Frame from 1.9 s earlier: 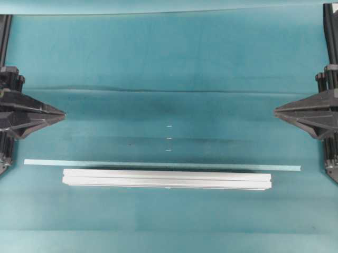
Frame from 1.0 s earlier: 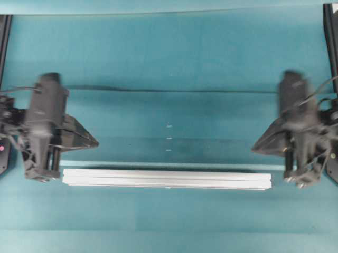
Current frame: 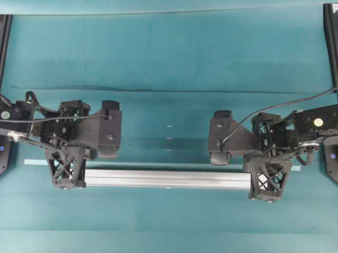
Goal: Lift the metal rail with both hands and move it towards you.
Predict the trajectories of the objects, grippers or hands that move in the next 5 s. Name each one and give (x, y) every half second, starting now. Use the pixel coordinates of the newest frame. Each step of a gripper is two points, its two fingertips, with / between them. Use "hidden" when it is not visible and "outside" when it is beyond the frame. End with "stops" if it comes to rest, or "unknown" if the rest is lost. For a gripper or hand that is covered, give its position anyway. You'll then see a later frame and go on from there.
silver metal rail: (167, 179) (167, 179) (167, 179) (167, 179) (167, 179) (167, 179) (167, 179) (167, 179) (167, 178) (168, 169) (168, 159)
robot's left gripper: (108, 155)/(108, 155) (110, 160)/(109, 167) (111, 146)/(107, 185) (107, 155)/(107, 192) (116, 160)/(115, 195) (117, 162)/(116, 196) (118, 165)/(117, 194) (119, 174)/(118, 187) (118, 173)/(118, 186) (113, 162)/(113, 176) (102, 150)/(102, 166)
robot's right gripper: (245, 171)/(245, 169) (239, 188)/(240, 154) (238, 190)/(238, 155) (238, 193)/(238, 159) (232, 198)/(233, 165) (233, 198)/(234, 166) (231, 196)/(232, 168) (230, 190)/(230, 177) (231, 191)/(232, 177) (246, 182)/(246, 167) (254, 174)/(256, 157)

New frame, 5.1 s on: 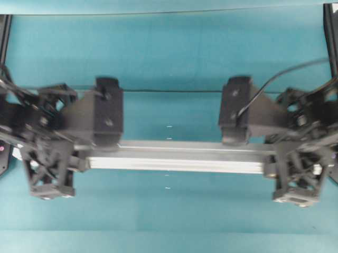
silver metal rail: (168, 157) (171, 151) (172, 149) (178, 133) (177, 144) (172, 147) (168, 151) stops
robot's left gripper: (101, 147)/(101, 164) (91, 139)/(91, 158) (92, 136)/(93, 155) (103, 123)/(104, 139) (112, 136)/(113, 150) (115, 143)/(116, 156) (116, 147)/(116, 159) (118, 148)/(119, 160) (119, 148)/(120, 160) (120, 150)/(121, 162) (121, 151)/(122, 163)
robot's right gripper: (260, 174)/(261, 156) (273, 171)/(275, 151) (275, 169)/(277, 149) (262, 151)/(265, 134) (250, 157)/(252, 142) (237, 159)/(239, 145) (230, 161)/(232, 149) stops

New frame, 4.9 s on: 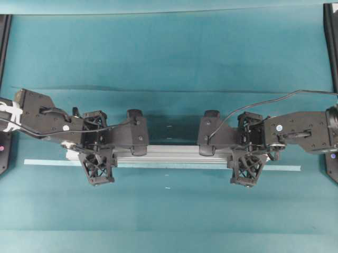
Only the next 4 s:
robot's left gripper: (120, 151)/(121, 163) (121, 151)/(122, 163) (123, 151)/(123, 163) (125, 143)/(126, 171) (125, 146)/(126, 174) (127, 146)/(129, 175) (125, 142)/(126, 174) (125, 129)/(124, 167) (121, 122)/(117, 163)
robot's right gripper: (230, 163)/(232, 150) (228, 163)/(230, 151) (228, 163)/(230, 151) (225, 166)/(230, 144) (224, 173)/(229, 143) (224, 169)/(229, 139) (221, 163)/(225, 132) (223, 153)/(228, 117) (242, 145)/(245, 106)

